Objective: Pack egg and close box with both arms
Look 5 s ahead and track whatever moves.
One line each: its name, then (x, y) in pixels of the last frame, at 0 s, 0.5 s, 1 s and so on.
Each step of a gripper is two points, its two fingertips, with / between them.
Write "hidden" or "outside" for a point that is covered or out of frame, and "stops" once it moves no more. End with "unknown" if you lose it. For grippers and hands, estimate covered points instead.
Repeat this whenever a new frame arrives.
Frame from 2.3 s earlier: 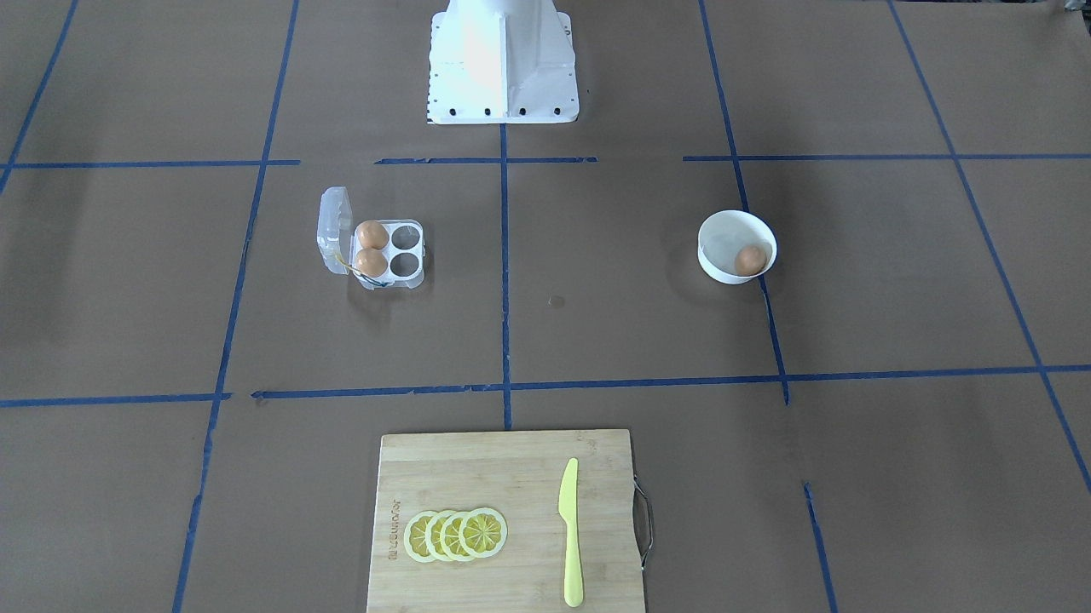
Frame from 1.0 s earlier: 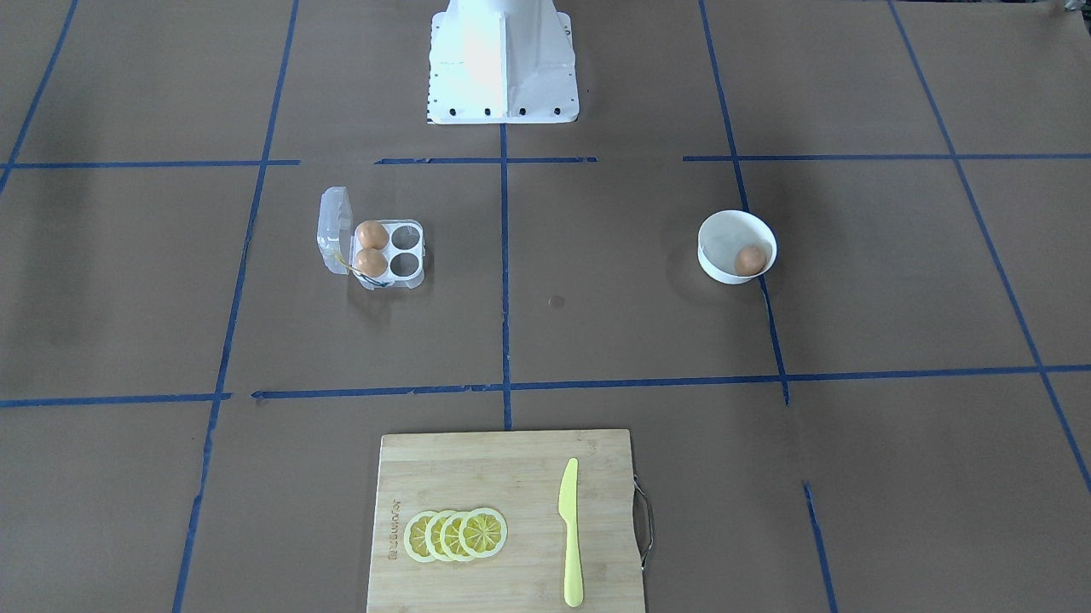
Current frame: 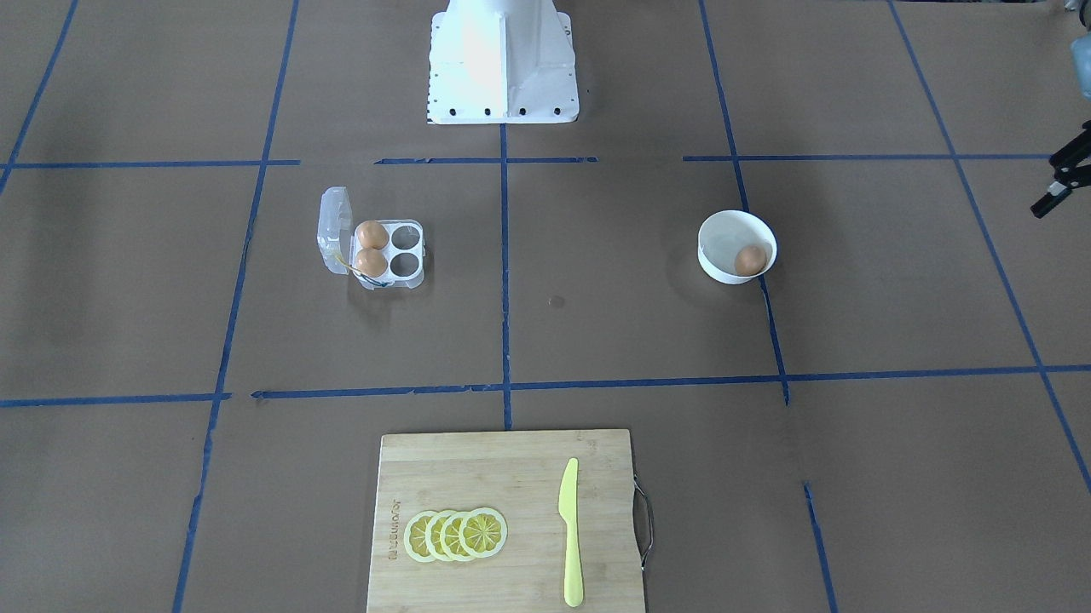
robot's left gripper: outside/(1039, 216) (925, 259)/(864, 236) (798, 253)/(758, 244) (781, 243)/(740, 233) (764, 244)/(725, 229) (758, 254)/(721, 237) (763, 257)/(725, 241) (764, 260)/(726, 245) (760, 263)/(723, 248) (747, 273)/(713, 260) (750, 273)/(714, 258)

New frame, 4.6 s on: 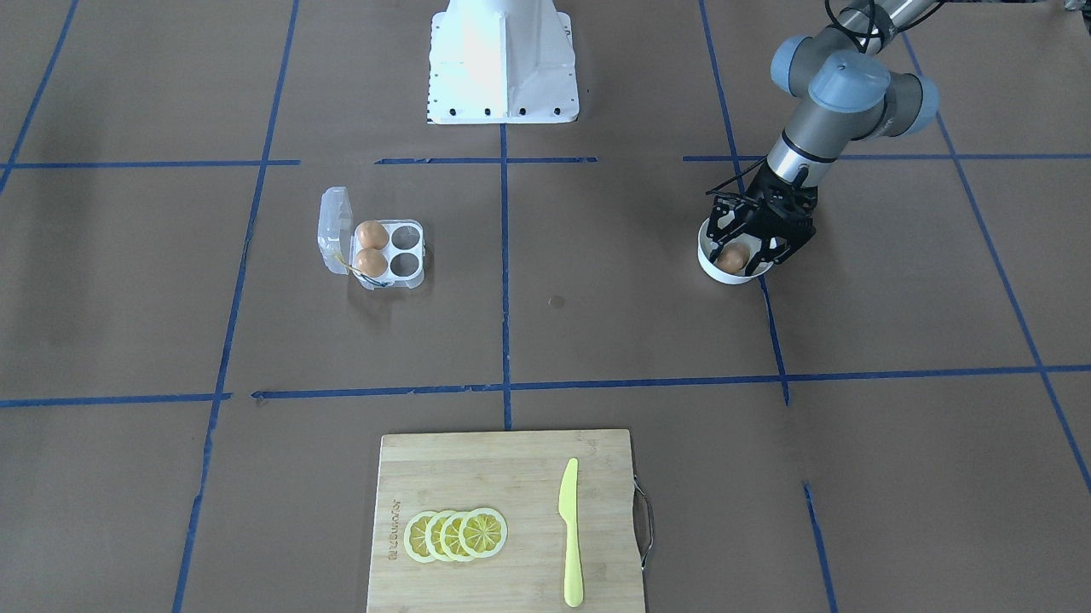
brown egg: (731, 259) (732, 259) (734, 259) (735, 258) (733, 252) (639, 233) (540, 212) (464, 202) (431, 208) (399, 215) (390, 216)
robot's left gripper: (746, 274)/(713, 260) (752, 272)/(715, 257) (751, 273)/(719, 260) (745, 268)/(719, 257) (747, 263)/(720, 248) (660, 272)/(635, 249) (567, 239)/(547, 211) (461, 217)/(449, 192) (415, 229)/(407, 206) (404, 230)/(395, 207) (396, 231)/(388, 208)

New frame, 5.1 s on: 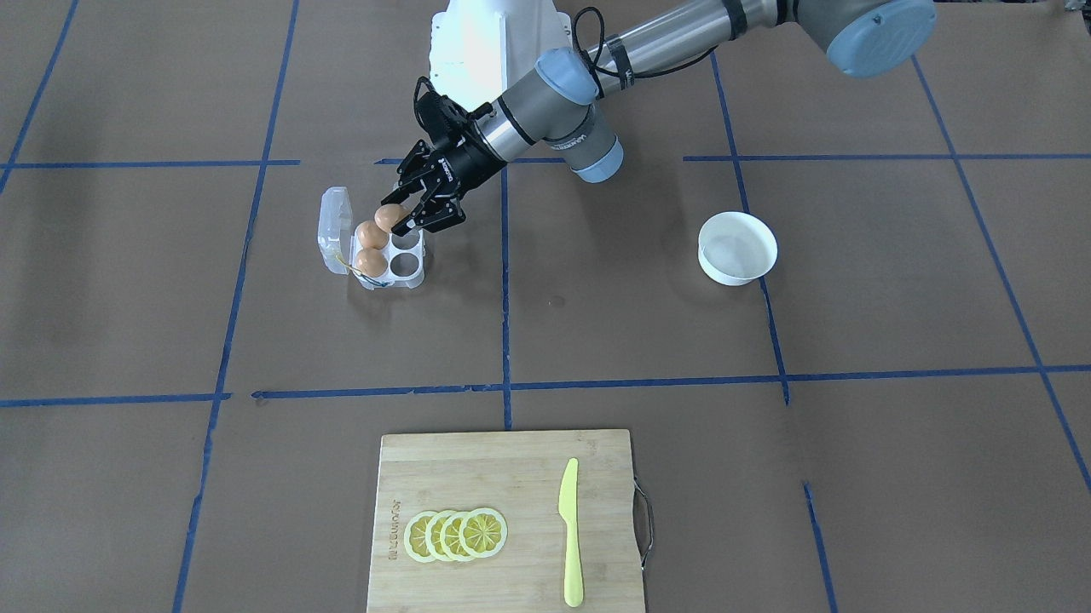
brown egg: (389, 216) (387, 218) (387, 221) (394, 226) (402, 232) stops
robot's left gripper: (395, 231)/(386, 208) (391, 234)/(383, 211) (392, 235)/(383, 210) (399, 239)/(384, 201) (403, 243)/(380, 196) (453, 250)/(419, 204) (604, 293)/(553, 251) (860, 344)/(784, 308) outside/(1006, 303) outside outside

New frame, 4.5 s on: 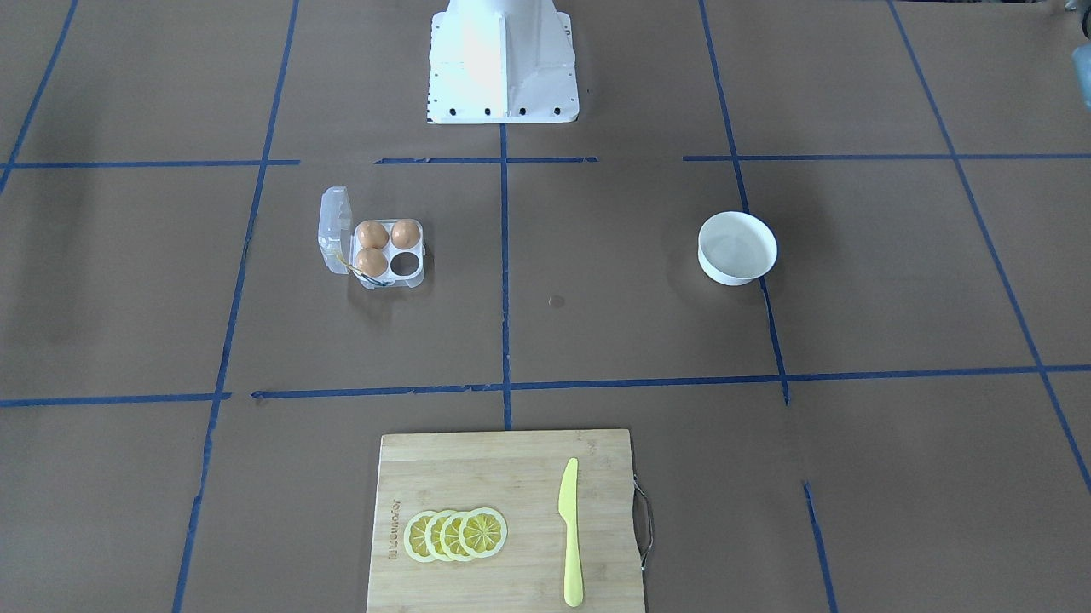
robot's right gripper: outside outside outside (117, 234)/(49, 238) (290, 230)/(229, 232) (353, 217)/(293, 222) (301, 239)/(238, 242) (102, 266)/(23, 273) outside outside outside

